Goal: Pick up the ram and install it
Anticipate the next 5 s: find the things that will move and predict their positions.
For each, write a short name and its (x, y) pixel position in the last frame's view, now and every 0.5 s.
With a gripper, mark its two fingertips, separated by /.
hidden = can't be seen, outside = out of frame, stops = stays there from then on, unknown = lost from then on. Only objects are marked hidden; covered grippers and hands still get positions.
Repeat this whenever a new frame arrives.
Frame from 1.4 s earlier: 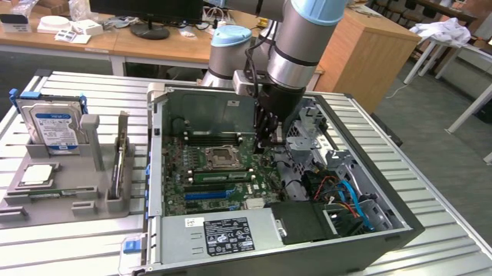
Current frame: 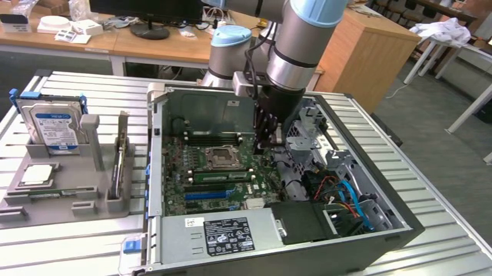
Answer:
black robot gripper: (257, 154)/(259, 153) (256, 155)/(259, 154) (256, 156)/(258, 154) (255, 157)/(258, 155) (255, 158)/(257, 157) (254, 160)/(257, 158) (254, 161)/(256, 159) (253, 161)/(256, 160) stops

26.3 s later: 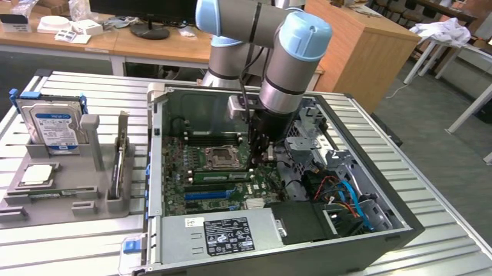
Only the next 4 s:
black robot gripper: (250, 169)/(252, 167) (248, 169)/(250, 167) (244, 169)/(247, 167) (241, 169)/(243, 167) (237, 169)/(239, 167) (233, 169)/(235, 167) (228, 169)/(231, 167) (224, 169)/(227, 167) (221, 169)/(223, 167)

